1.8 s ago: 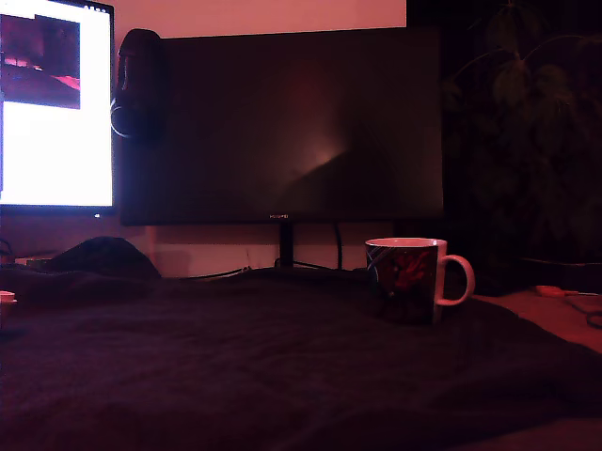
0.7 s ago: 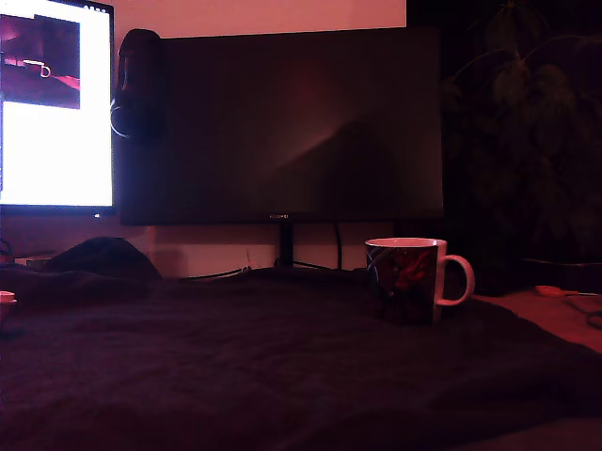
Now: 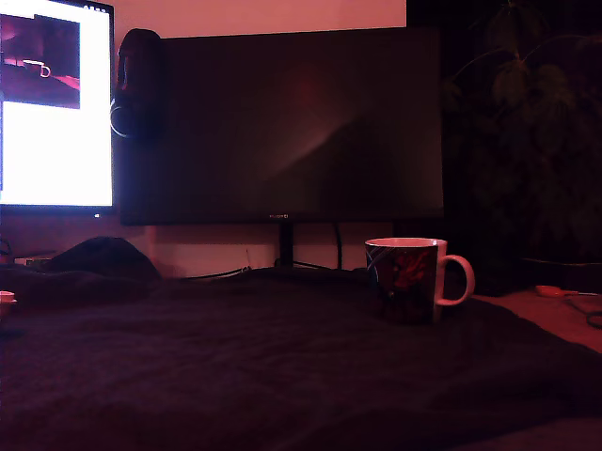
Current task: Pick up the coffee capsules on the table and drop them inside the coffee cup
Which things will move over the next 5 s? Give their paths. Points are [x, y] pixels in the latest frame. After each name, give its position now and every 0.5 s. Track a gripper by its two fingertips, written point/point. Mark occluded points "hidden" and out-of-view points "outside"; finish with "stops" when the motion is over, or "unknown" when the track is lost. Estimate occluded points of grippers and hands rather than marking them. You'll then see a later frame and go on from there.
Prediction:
gripper: outside outside outside outside outside outside outside outside outside outside/[8, 335] outside/[17, 334]

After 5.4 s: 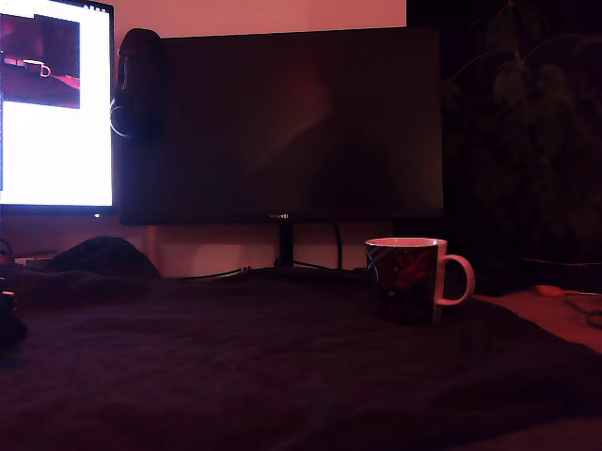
coffee capsule: [2, 311] [2, 311] [13, 297] [40, 244] [66, 175] [102, 148] [142, 134] [178, 129] [213, 133] [254, 139] [292, 144]
gripper: outside/[14, 333] outside/[7, 332] [4, 331]/[24, 331] [46, 271]/[61, 268] [93, 176]/[104, 170] [129, 164]/[138, 155] [163, 160]/[175, 152] [192, 143]/[205, 135] [228, 155]/[242, 147] [271, 169]/[284, 162] [302, 168]/[316, 160]

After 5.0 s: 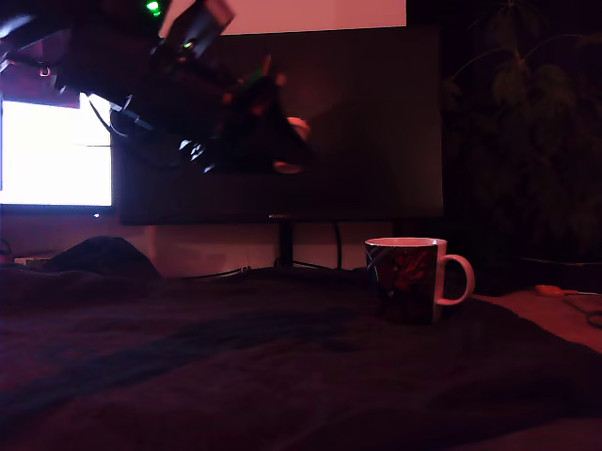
coffee capsule: [291, 146] [314, 139] [359, 154] [392, 163] [404, 198] hidden hidden hidden hidden hidden hidden
gripper: [300, 168]/[314, 161] [314, 170]/[328, 162] [367, 176]/[382, 169] [404, 192]/[420, 186] [404, 230]/[420, 227] [403, 237]/[420, 236] [398, 239]/[420, 237] [399, 235]/[424, 233] [410, 235]/[411, 235] [383, 177]/[383, 177] [342, 159]/[342, 159]

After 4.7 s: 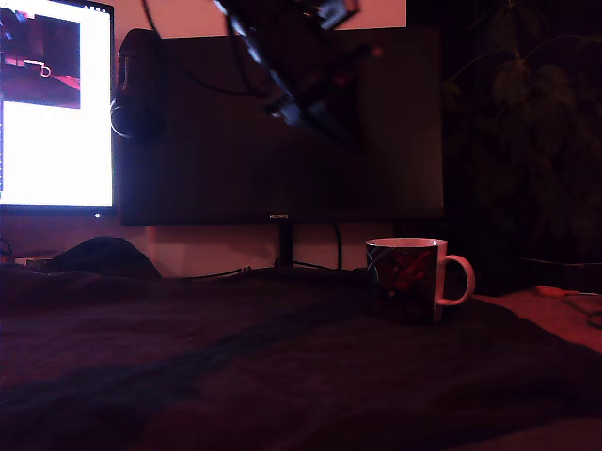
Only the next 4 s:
gripper: [369, 156]/[369, 156] [330, 171]/[331, 170] [253, 192]/[253, 192] [155, 225]/[155, 225] [71, 209]/[71, 209] [15, 204]/[15, 204] outside outside outside

